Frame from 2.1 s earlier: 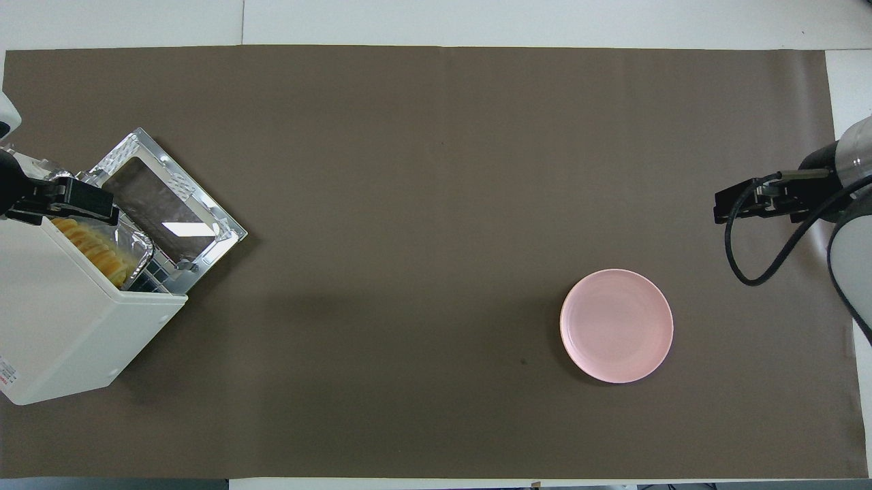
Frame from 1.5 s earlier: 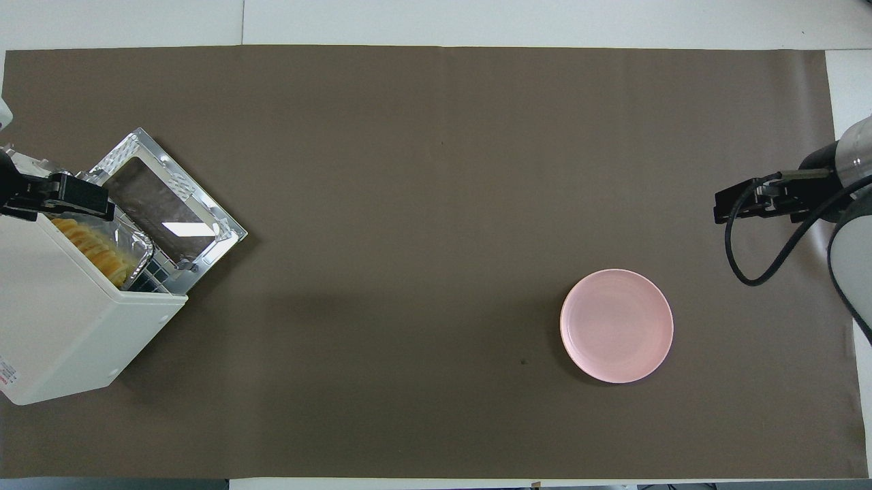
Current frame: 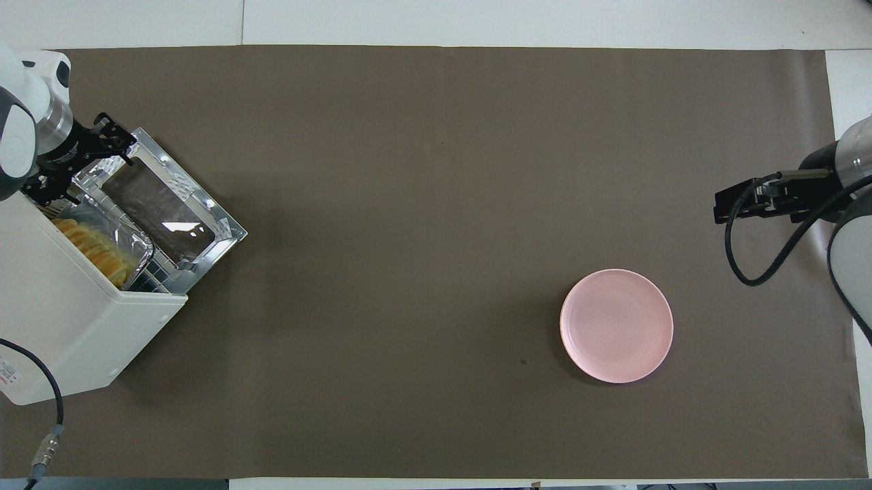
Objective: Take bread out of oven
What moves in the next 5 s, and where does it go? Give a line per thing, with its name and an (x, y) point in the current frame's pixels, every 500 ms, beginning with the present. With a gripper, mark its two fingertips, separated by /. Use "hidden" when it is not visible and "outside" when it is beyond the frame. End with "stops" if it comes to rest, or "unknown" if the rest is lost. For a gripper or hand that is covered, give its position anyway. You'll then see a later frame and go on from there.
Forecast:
foil tray: (86, 227) (86, 227) (86, 227) (90, 225) (146, 223) (254, 222) (362, 221) (421, 228) (431, 239) stops
ridged golden bread: (90, 250) (90, 250) (91, 250) (95, 247) (149, 239) (253, 231) (356, 222) hidden hidden (425, 245) (425, 245)
robot's left gripper: (123, 161)/(73, 197) (133, 171)/(94, 211) (141, 185)/(105, 223) (129, 209)/(121, 218) (145, 186)/(144, 187) (270, 166)/(269, 166) (400, 214)/(399, 214) (464, 227)/(464, 227) (470, 239)/(464, 240) (479, 220)/(433, 224) (320, 156)/(254, 179)

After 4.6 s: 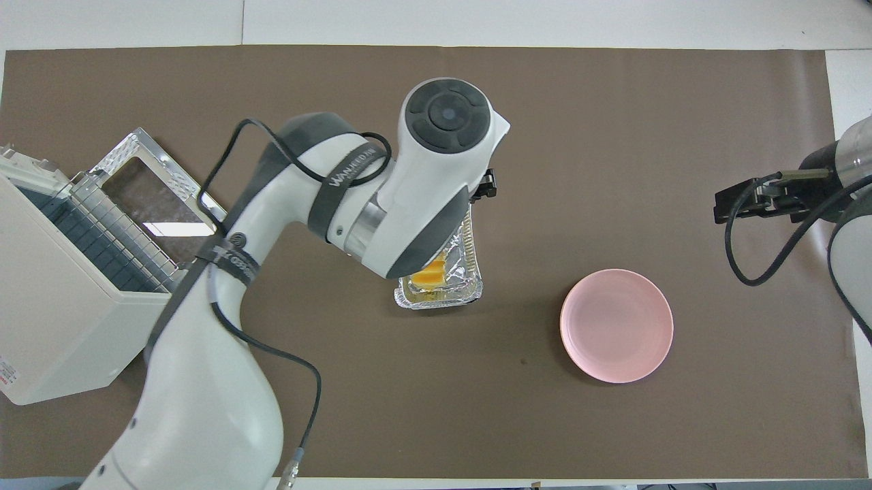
foil tray: (435, 242) (435, 242) (435, 242) (435, 242) (435, 242) (435, 242) (439, 243) (455, 233) (531, 202) (599, 191) (619, 198)
ridged golden bread: (425, 245) (425, 245) (425, 245) (425, 245) (425, 245) (425, 245) (429, 247) (446, 237) (520, 206) (583, 196) (602, 203)
robot's left gripper: (466, 196)/(410, 205) (244, 158)/(174, 180) (101, 207)/(24, 226) (95, 239)/(17, 256) (116, 241)/(40, 255) stops
robot's right gripper: (788, 215)/(717, 216) (788, 215)/(717, 216) (788, 215)/(718, 216) (688, 225)/(624, 230) (561, 229)/(507, 234) (504, 255)/(455, 256) (494, 254)/(461, 253) (479, 253)/(478, 253) (560, 219)/(560, 219) (633, 210)/(632, 210) (645, 220)/(640, 220)

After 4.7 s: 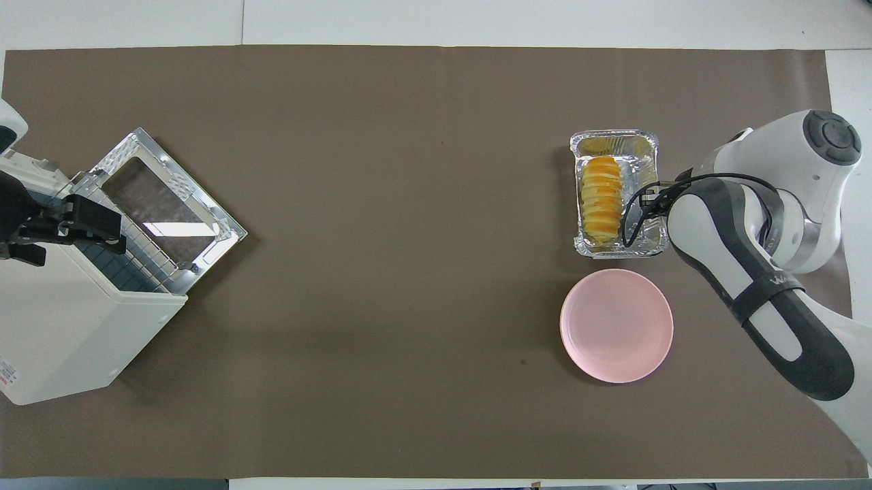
ridged golden bread: (601, 199) (602, 206) (602, 206) (602, 206) (603, 206) (605, 206) (622, 212) (654, 246) (653, 310) (633, 319) (619, 323)
robot's right gripper: (642, 215)/(641, 215) (652, 218)/(630, 217) (636, 207)/(589, 204) (636, 212)/(590, 207) (635, 217)/(590, 213) (619, 222)/(596, 220) (622, 219)/(617, 219) (668, 254)/(664, 254) (661, 346)/(657, 346) (642, 352)/(638, 352) (621, 340)/(618, 341)

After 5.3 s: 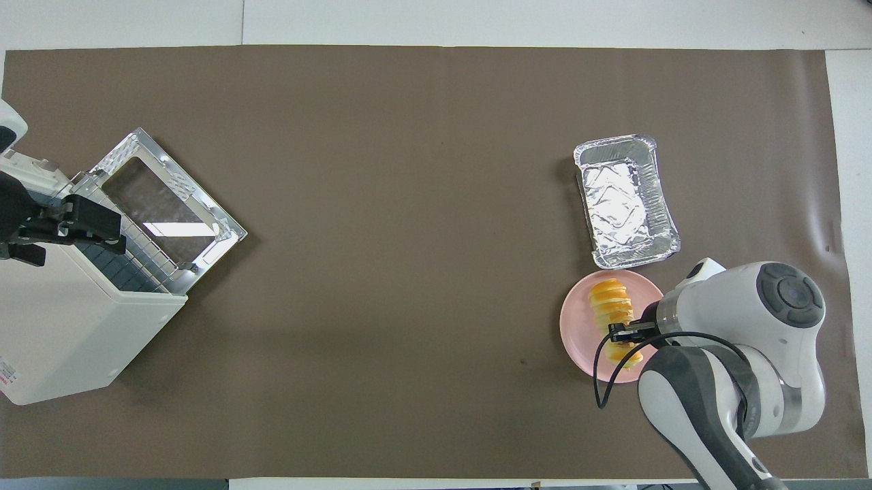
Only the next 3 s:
robot's right gripper: (623, 336)/(614, 337) (672, 299)/(624, 301) (768, 222)/(705, 221) (822, 205)/(750, 206) (829, 224)/(756, 224) (847, 226)/(772, 226) (848, 226)/(772, 225)

